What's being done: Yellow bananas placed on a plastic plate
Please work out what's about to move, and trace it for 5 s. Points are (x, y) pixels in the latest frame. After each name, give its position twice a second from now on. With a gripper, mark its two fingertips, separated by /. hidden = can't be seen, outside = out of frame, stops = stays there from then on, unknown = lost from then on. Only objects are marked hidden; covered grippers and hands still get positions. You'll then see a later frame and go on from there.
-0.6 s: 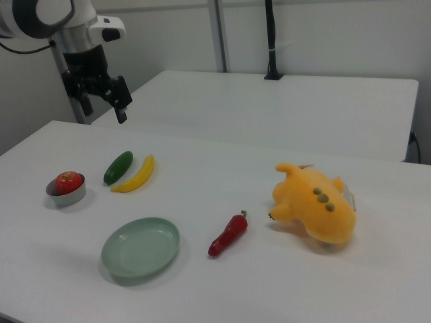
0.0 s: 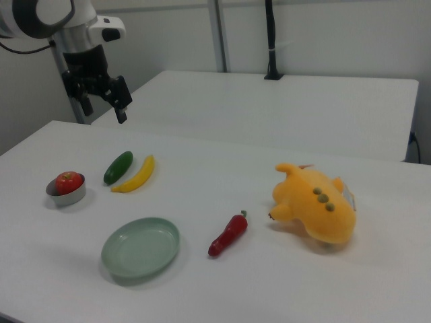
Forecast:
yellow banana: (138, 179) (138, 179) (138, 179) (138, 179) (138, 179) (138, 179) (138, 179) (137, 178) (133, 172) (129, 167) (119, 194)
gripper: (123, 122)/(92, 115) (123, 123)/(92, 116) (118, 132)/(87, 126) (125, 148)/(95, 143) (150, 154)/(124, 149) (154, 164)/(130, 159) (154, 178)/(131, 174) (151, 180)/(137, 178) (150, 173)/(142, 171) (144, 167)/(135, 166) (134, 197)/(125, 196)

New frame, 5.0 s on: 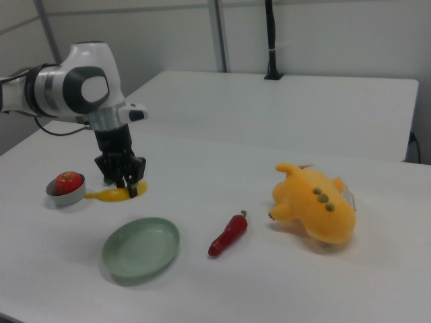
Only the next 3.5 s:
yellow banana: (119, 193) (128, 221) (137, 243) (141, 250) (143, 253) stops
gripper: (134, 195)/(125, 194) (146, 228)/(137, 226) (150, 245)/(141, 242) (155, 239)/(129, 231) (145, 202)/(120, 193) (135, 149)/(109, 139) (123, 123)/(96, 112) (126, 123)/(94, 115)

